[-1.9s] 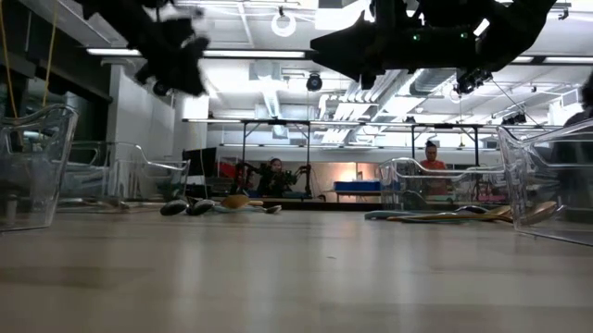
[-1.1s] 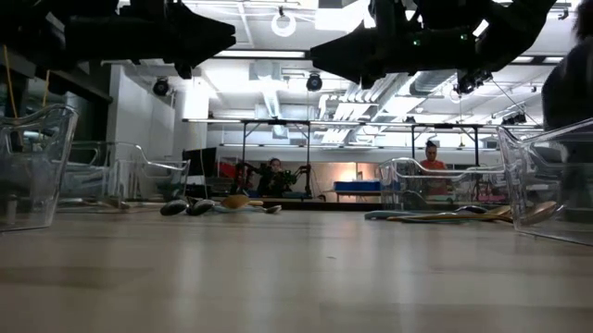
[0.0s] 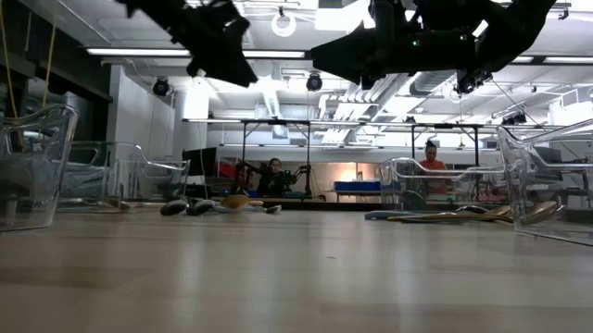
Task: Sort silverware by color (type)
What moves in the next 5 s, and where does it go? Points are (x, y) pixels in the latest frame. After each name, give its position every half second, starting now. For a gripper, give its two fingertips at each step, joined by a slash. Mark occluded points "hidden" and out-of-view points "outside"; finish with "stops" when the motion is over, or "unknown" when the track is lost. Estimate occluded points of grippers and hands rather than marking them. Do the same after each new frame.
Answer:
wooden-handled spoon: (232, 203) (232, 203) (232, 203) (232, 203) (232, 203) (232, 195) (233, 150) (234, 105) (230, 71) (206, 76) (182, 82)
robot's left gripper: (249, 87)/(256, 85) (253, 154)/(260, 154) (237, 193)/(243, 195) (237, 199)/(244, 201) (236, 202)/(240, 204) (237, 202)/(239, 203) (258, 146)/(260, 146) (274, 78)/(275, 76) (250, 41)/(250, 39) (250, 38)/(250, 36) (232, 55)/(234, 54)

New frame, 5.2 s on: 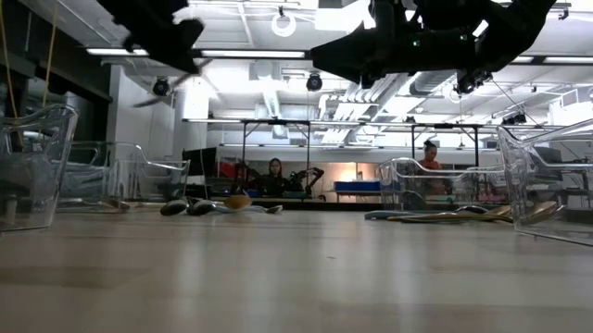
wooden-handled spoon: (172, 84) (127, 124) (117, 164) (114, 185) (111, 198) (109, 201) stops
robot's left gripper: (189, 72)/(191, 72) (140, 118)/(143, 119) (136, 159)/(139, 160) (130, 183)/(132, 184) (129, 192)/(133, 194) (127, 190)/(135, 194) (160, 137)/(169, 138) (241, 48)/(243, 40) (239, 46)/(238, 38) (239, 44)/(238, 37) (245, 70)/(249, 64)

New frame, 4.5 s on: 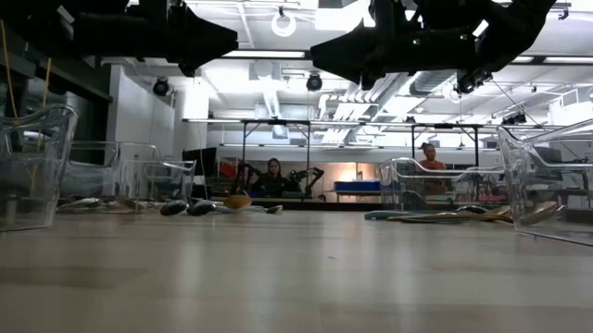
robot's left gripper: (239, 44)/(238, 37) (245, 70)/(249, 64) (253, 113)/(260, 113) (228, 179)/(237, 182) (223, 189)/(231, 191) (222, 195)/(230, 197) (237, 184)/(244, 187) (246, 188)/(251, 189) (229, 194)/(235, 195) stops

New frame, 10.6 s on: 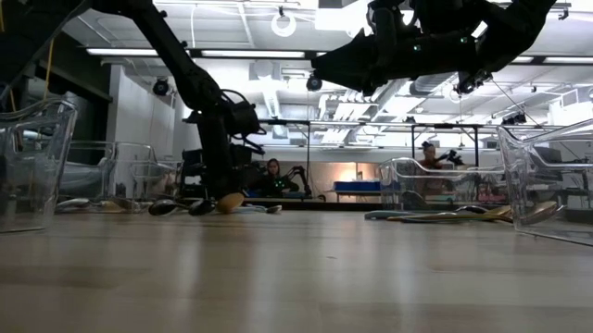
wooden-handled spoon: (213, 204) (222, 183) (232, 162) (241, 141) (223, 92) (205, 44) (205, 45) (206, 54) (165, 73) (131, 113) (112, 160)
robot's left gripper: (224, 205)/(233, 207) (226, 209)/(231, 210) (228, 203)/(231, 204) (264, 132)/(267, 131) (258, 26)/(258, 22) outside outside outside (201, 50)/(205, 50) (157, 101)/(162, 103) (143, 155)/(147, 156)

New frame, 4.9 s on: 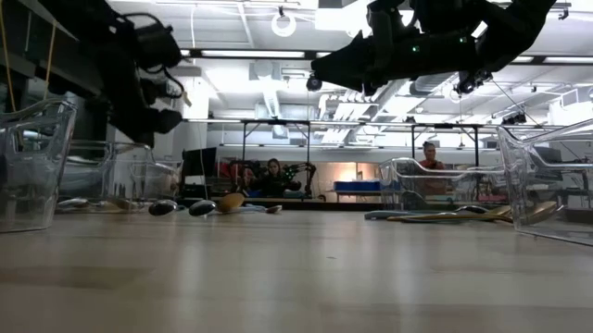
wooden-handled spoon: (113, 155) (112, 178) (114, 194) (116, 203) stops
robot's left gripper: (144, 146)/(149, 147) (136, 175)/(141, 177) (134, 183)/(141, 186) (156, 163)/(163, 164) (236, 70)/(239, 64) (231, 22)/(230, 15) stops
robot's right gripper: (312, 67)/(314, 75) (312, 67)/(314, 75) (312, 67)/(314, 75) (312, 67)/(314, 74) (312, 67)/(314, 74) (312, 65)/(314, 71) (312, 67)/(315, 73) (318, 105)/(326, 110) (365, 177)/(365, 175) (378, 201)/(376, 199) (380, 219)/(377, 216)

